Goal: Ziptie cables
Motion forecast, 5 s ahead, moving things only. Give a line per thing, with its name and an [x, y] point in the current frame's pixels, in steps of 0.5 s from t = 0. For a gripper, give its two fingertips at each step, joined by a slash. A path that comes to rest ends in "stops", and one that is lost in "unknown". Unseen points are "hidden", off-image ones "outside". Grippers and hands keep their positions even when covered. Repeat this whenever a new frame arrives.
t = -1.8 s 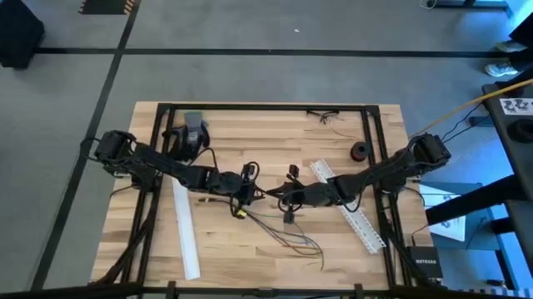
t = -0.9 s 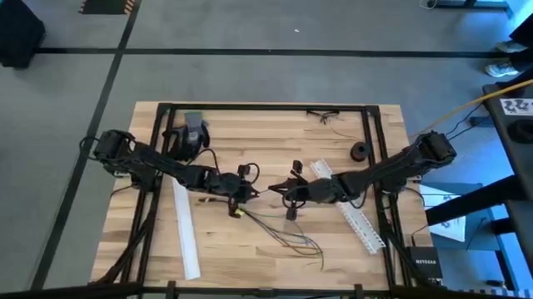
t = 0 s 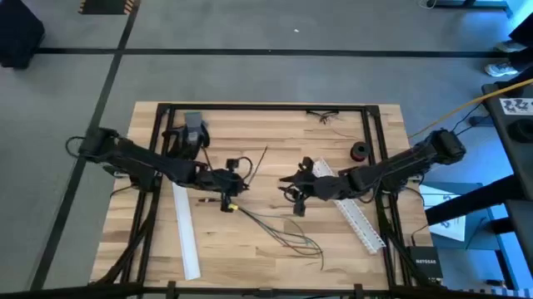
black zip tie: [257, 167] [223, 150] [209, 150] [206, 153] [212, 160] [215, 162] [215, 164] [214, 163] [215, 164] [219, 165] [223, 163]
multicolored wire bundle: [272, 228] [272, 228] [272, 228] [273, 228] [281, 229] [283, 229] [279, 228] [278, 228] [276, 227] [273, 226] [272, 225]
left gripper: [248, 186]/[248, 189] [220, 175]/[220, 178] [207, 173]/[207, 176] [205, 177]/[205, 180] [213, 185]/[213, 188] [217, 190]/[217, 192] [217, 191]/[217, 193] [217, 190]/[217, 193] [217, 190]/[217, 193] [221, 191]/[221, 194] [226, 189]/[226, 192]
right gripper: [279, 179]/[277, 188] [251, 189]/[249, 199] [227, 191]/[225, 202] [219, 195]/[217, 201] [229, 195]/[229, 198] [232, 192]/[232, 196] [230, 193]/[230, 197] [230, 194]/[230, 197] [226, 194]/[226, 197] [220, 194]/[220, 197] [222, 193]/[222, 197]

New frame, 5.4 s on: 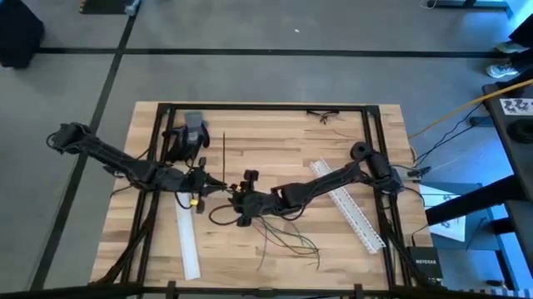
black zip tie: [224, 159] [223, 154] [223, 148] [223, 144] [221, 143] [221, 143] [224, 145] [223, 143] [224, 145] stops
multicolored wire bundle: [272, 225] [272, 223] [272, 220] [271, 217] [269, 214] [268, 214] [268, 214] [268, 214] [267, 211] [263, 196] [260, 190]
left gripper: [227, 184]/[227, 187] [230, 179]/[230, 181] [232, 171]/[232, 174] [234, 165]/[234, 167] [235, 162]/[235, 164] [235, 162]/[235, 164] [236, 164]/[236, 167] stops
right gripper: [227, 190]/[227, 199] [226, 187]/[220, 199] [227, 181]/[222, 191] [229, 175]/[224, 183] [231, 172]/[226, 178] [230, 171]/[226, 177] [230, 176]/[225, 182] [233, 175]/[230, 179] [231, 171]/[228, 175] [232, 164]/[230, 168] [235, 178]/[229, 183]

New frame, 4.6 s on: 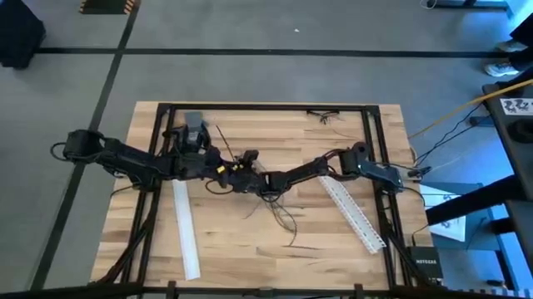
black zip tie: [227, 146] [227, 145] [228, 146] [228, 146] [229, 145] [229, 145] [232, 147] [238, 158] [239, 163] [240, 166] [241, 171]
multicolored wire bundle: [262, 194] [260, 189] [259, 189] [258, 190] [257, 197] [257, 199] [253, 197] [252, 200] stops
left gripper: [238, 164]/[238, 167] [239, 164]/[239, 166] [240, 164]/[240, 167] [240, 164]/[240, 167] [240, 164]/[240, 167] [240, 164]/[240, 167] [240, 169]/[240, 172] [239, 183]/[239, 185] [238, 188]/[238, 191] stops
right gripper: [232, 163]/[230, 167] [236, 182]/[229, 187] [236, 178]/[230, 183] [235, 171]/[230, 175] [233, 196]/[229, 198] [232, 202]/[228, 204] [246, 204]/[241, 212] [252, 185]/[251, 195] [244, 179]/[243, 190] [237, 179]/[237, 187] [234, 181]/[235, 186]

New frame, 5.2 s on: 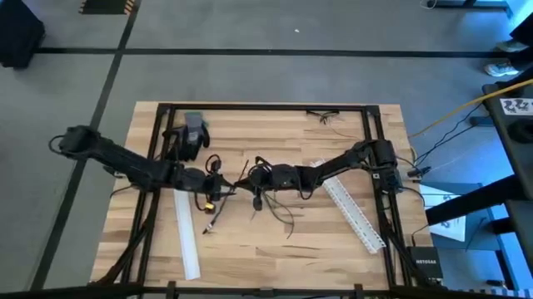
black zip tie: [242, 174] [242, 175] [242, 175] [247, 171] [240, 171] [239, 169] [239, 167] [238, 167] [234, 166] [229, 165] [227, 165]
left gripper: [236, 186]/[236, 194] [238, 173]/[234, 184] [242, 173]/[239, 181] [244, 174]/[243, 177] [242, 169]/[242, 172] [242, 167]/[242, 169] [242, 165]/[242, 167] [241, 162]/[241, 164] [236, 162]/[237, 167] [227, 165]/[229, 175] [218, 179]/[219, 189]
right gripper: [234, 183]/[234, 185] [233, 182]/[233, 184] [233, 182]/[233, 184] [240, 175]/[239, 180] [237, 175]/[235, 184] [236, 169]/[232, 177] [235, 172]/[233, 177] [235, 179]/[233, 182] [239, 179]/[236, 185] [252, 176]/[248, 186] [293, 177]/[291, 188]

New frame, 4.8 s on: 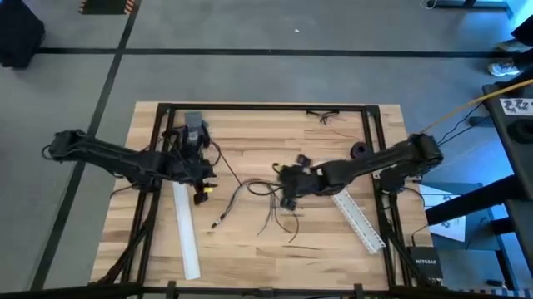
black zip tie: [228, 164] [226, 165] [226, 165] [226, 165] [226, 165] [227, 164] [225, 169] [228, 178] [233, 185] [235, 187] [238, 186]
multicolored wire bundle: [259, 202] [259, 202] [259, 202] [259, 202] [259, 202] [259, 202] [258, 209] [261, 218] [265, 223] stops
white slotted cable duct: [348, 206] [348, 206] [346, 207] [333, 200] [321, 193] [308, 186] [308, 186] [296, 191] [284, 197] stops
left gripper: [217, 175]/[218, 185] [220, 184]/[221, 194] [221, 184]/[221, 194] [225, 191]/[222, 200] [229, 198]/[223, 207] [233, 204]/[225, 213] [223, 205]/[217, 213] [220, 208]/[217, 213] [222, 210]/[221, 213] [224, 209]/[223, 212] [227, 209]/[226, 211]
right gripper: [279, 174]/[277, 184] [315, 182]/[312, 194] [321, 184]/[317, 195] [313, 184]/[311, 194] [306, 183]/[304, 193] [298, 182]/[297, 192] [298, 182]/[297, 192] [284, 187]/[284, 196] [267, 187]/[265, 201] [251, 193]/[248, 211] [251, 205]/[250, 217]

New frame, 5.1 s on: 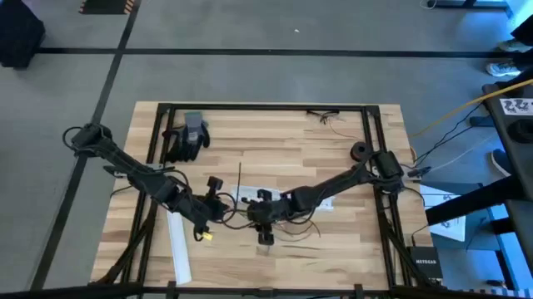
black zip tie: [239, 186] [248, 183] [264, 171] [275, 179] [281, 175] [278, 171] [273, 172] [270, 173] [268, 174] [269, 173] [271, 165]
multicolored wire bundle: [268, 223] [273, 222] [284, 215] [294, 212] [298, 209] [296, 209] [293, 209] [292, 210] [292, 211] [292, 210] [291, 206]
left gripper: [227, 208]/[227, 211] [236, 207]/[235, 210] [249, 202]/[248, 205] [254, 197]/[254, 199] [258, 190]/[257, 193] [255, 186]/[254, 195] [245, 183]/[244, 195] [249, 188]/[246, 200] [262, 194]/[257, 204] [262, 196]/[259, 202] [249, 187]/[247, 192]
right gripper: [252, 208]/[252, 218] [261, 212]/[261, 216] [275, 207]/[275, 210] [290, 205]/[290, 208] [297, 199]/[297, 203] [295, 197]/[294, 200] [293, 195]/[292, 198] stops

